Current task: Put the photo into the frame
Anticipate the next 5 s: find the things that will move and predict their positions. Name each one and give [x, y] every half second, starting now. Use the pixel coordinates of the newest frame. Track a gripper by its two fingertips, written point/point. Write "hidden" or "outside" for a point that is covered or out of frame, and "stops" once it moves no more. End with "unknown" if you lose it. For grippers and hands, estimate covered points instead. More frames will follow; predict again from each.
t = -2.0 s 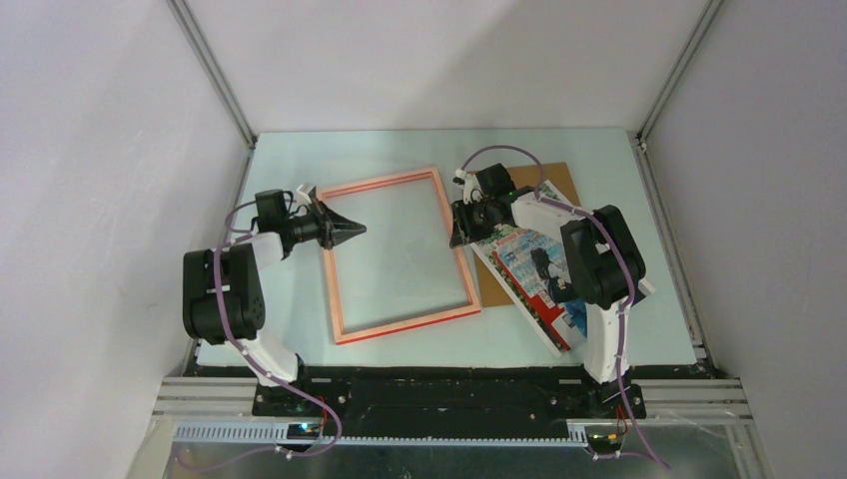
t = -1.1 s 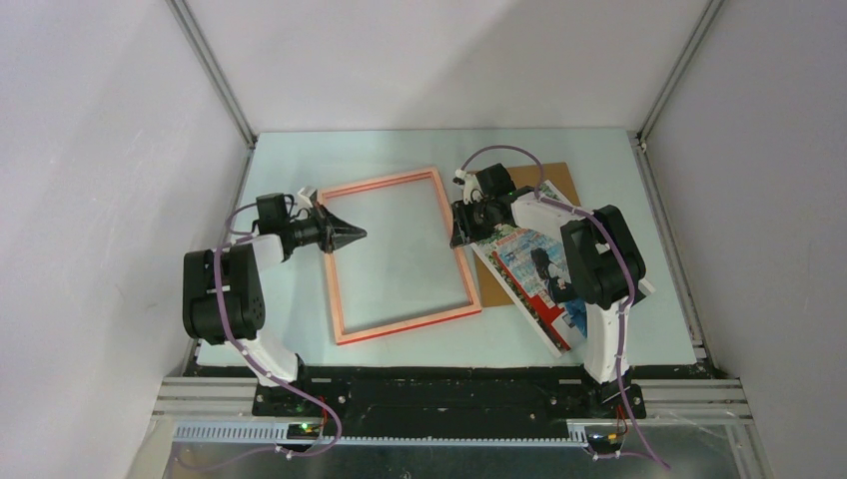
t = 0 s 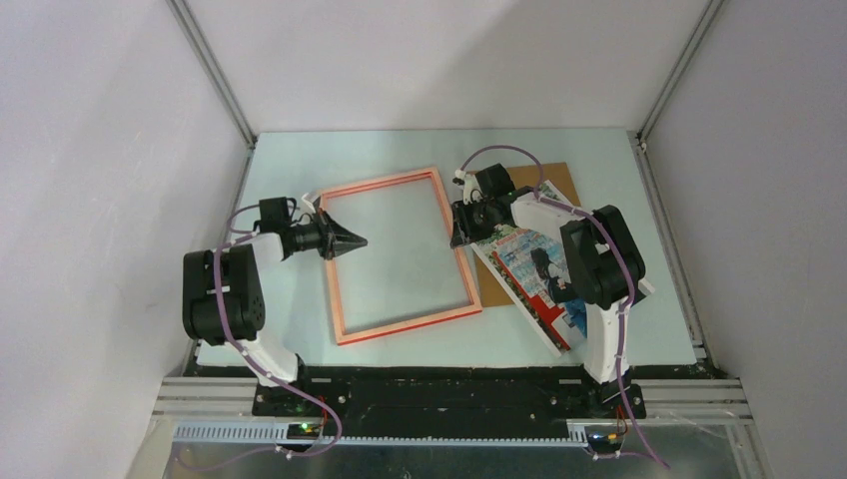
robot's right gripper: [452, 246]/[461, 243] [452, 246]/[461, 243] [453, 245]/[463, 242] [454, 245]/[463, 242] [454, 245]/[463, 242] [451, 246]/[463, 242] [441, 235]/[455, 229] [416, 213]/[429, 204] [394, 234]/[406, 224] [386, 250]/[397, 238] [385, 252]/[397, 240]

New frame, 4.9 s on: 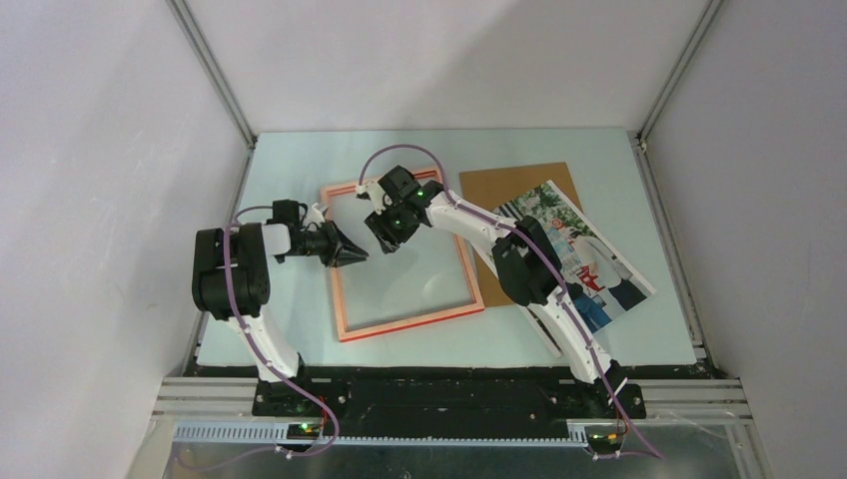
robot's left gripper: [367, 257]/[368, 255] [363, 263]/[369, 254] [352, 264]/[363, 251] [340, 268]/[353, 256] [333, 267]/[348, 255] [329, 266]/[344, 255] [320, 259]/[338, 250] [332, 255]/[350, 248] stops
robot's right gripper: [385, 252]/[396, 240] [386, 251]/[397, 239] [386, 252]/[398, 241] [387, 252]/[398, 241] [386, 252]/[398, 241] [387, 252]/[399, 240] [386, 236]/[403, 220] [422, 232]/[440, 220] [443, 228]/[461, 218] [443, 227]/[461, 218] [439, 230]/[457, 223]

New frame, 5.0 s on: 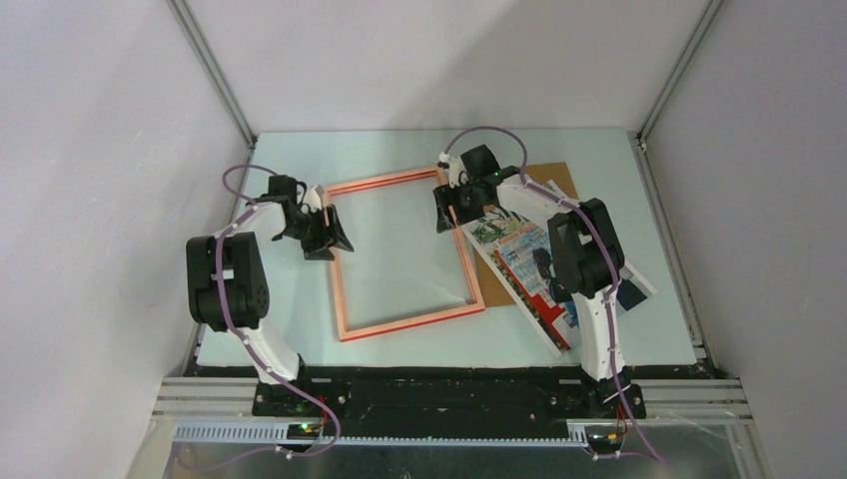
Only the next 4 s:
robot's right gripper: [439, 230]/[457, 223] [435, 234]/[452, 228] [430, 239]/[447, 233] [413, 246]/[428, 239] [397, 255]/[412, 248] [400, 250]/[415, 244] [417, 234]/[433, 228] stops

